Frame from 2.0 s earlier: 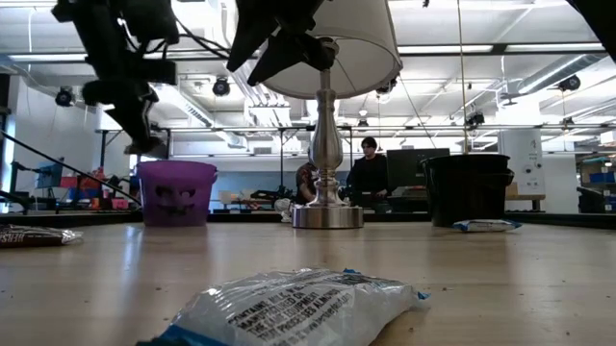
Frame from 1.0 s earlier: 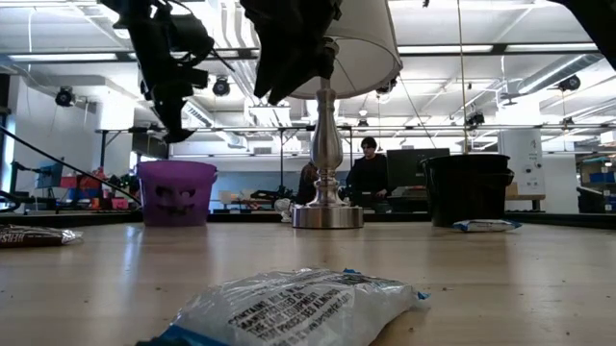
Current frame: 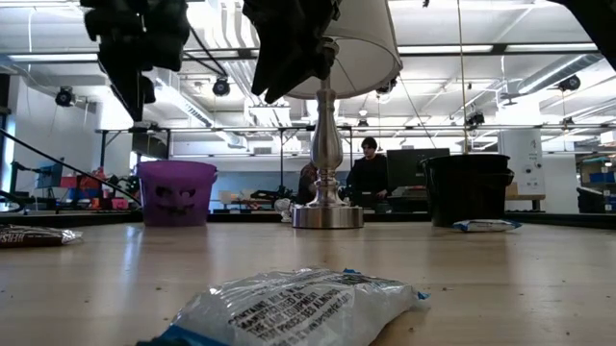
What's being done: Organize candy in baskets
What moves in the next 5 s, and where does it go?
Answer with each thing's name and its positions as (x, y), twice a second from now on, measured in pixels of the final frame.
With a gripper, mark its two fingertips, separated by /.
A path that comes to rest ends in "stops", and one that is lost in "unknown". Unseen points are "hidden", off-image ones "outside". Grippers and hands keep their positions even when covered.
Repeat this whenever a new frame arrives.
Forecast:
robot's left gripper: (137, 119)/(133, 109) (132, 108)/(126, 97) (123, 90)/(113, 77) (119, 80)/(109, 68) (123, 89)/(112, 77) (126, 98)/(118, 86) (126, 99)/(119, 86) (127, 98)/(121, 86) (128, 98)/(122, 86) (127, 102)/(121, 90) (128, 104)/(124, 93)
robot's right gripper: (257, 94)/(268, 101) (302, 118)/(313, 126) (396, 176)/(400, 175) (457, 175)/(458, 174) (491, 180)/(489, 180) (483, 189)/(475, 188) (478, 191)/(466, 193) (481, 201)/(470, 202) (481, 201)/(470, 203) (486, 203)/(474, 205) (487, 203)/(475, 206)

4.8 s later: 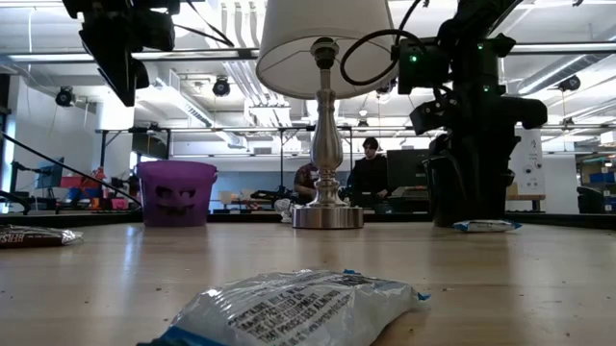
blue and white wrapped candy: (487, 226) (487, 226) (487, 226) (487, 226) (487, 226) (487, 226) (487, 226) (487, 226) (487, 226) (482, 217) (458, 172)
robot's left gripper: (128, 104)/(123, 93) (128, 104)/(124, 93) (128, 104)/(124, 93) (129, 104)/(125, 93) (132, 103)/(128, 92) (132, 103)/(128, 92) (132, 103)/(129, 92) (132, 112)/(128, 101) (126, 119)/(122, 108) stops
robot's right gripper: (486, 203)/(474, 205) (485, 204)/(472, 206) (497, 214)/(485, 216) (495, 207)/(482, 209) (481, 216)/(469, 216) (499, 216)/(487, 216) (517, 196)/(502, 198) (493, 208)/(480, 208) (487, 219)/(475, 219) (487, 235)/(479, 234) (486, 220)/(486, 220)

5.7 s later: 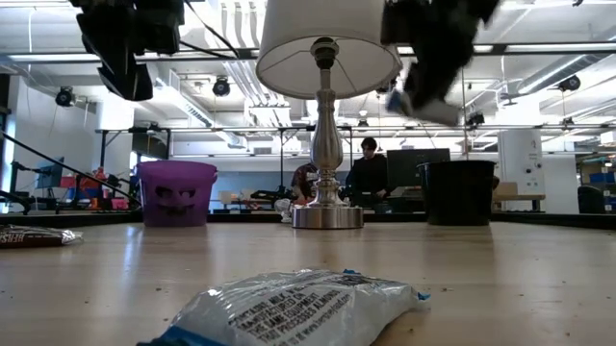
blue and white wrapped candy: (423, 109) (331, 50) hidden hidden hidden hidden hidden hidden hidden hidden hidden
robot's left gripper: (127, 96)/(121, 78) (138, 75)/(128, 53) (180, 20)/outside outside outside outside outside outside outside outside outside
robot's right gripper: (418, 115)/(417, 115) (320, 19)/(320, 19) outside outside outside outside outside outside outside outside outside/(283, 17)

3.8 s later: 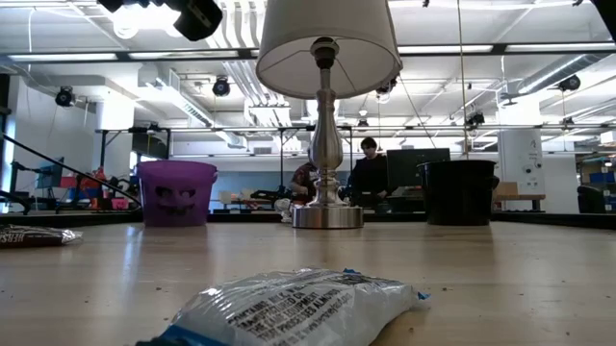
robot's right gripper: outside outside outside/(267, 4) (305, 10)/(316, 28) outside/(356, 2) outside outside outside outside outside outside

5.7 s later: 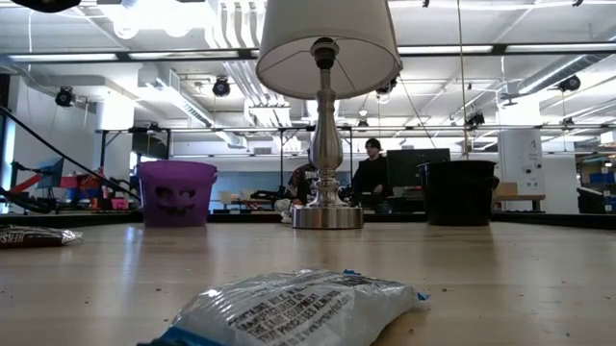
robot's right gripper: outside outside outside outside outside outside outside outside outside outside outside/(339, 3)

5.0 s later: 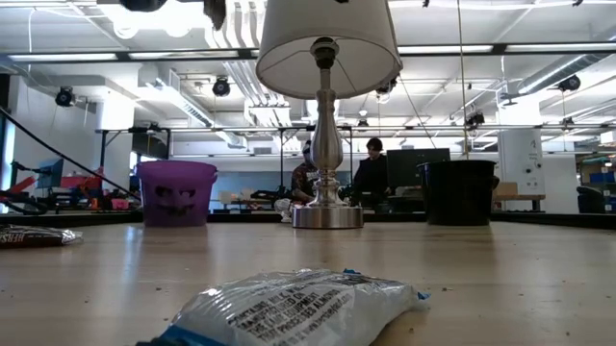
blue and white wrapped candy: (216, 9) (199, 57) (184, 80) (179, 95) hidden hidden hidden hidden hidden hidden hidden
robot's left gripper: outside (205, 44)/(205, 44) (185, 64)/(185, 64) (188, 95)/(188, 95) (194, 135)/(195, 135) (195, 146)/(198, 148) (194, 128)/(201, 128) (188, 98)/(195, 95) (185, 106)/(191, 103) (186, 110)/(192, 107) (186, 110)/(191, 108)
robot's right gripper: outside (341, 9)/(354, 26) (328, 38)/(343, 50) (324, 51)/(339, 61) (324, 52)/(339, 61) (328, 55)/(342, 63) (337, 46)/(346, 60) outside/(302, 19) (340, 26)/(312, 54) (333, 13)/(289, 56) (365, 156)/(301, 183)

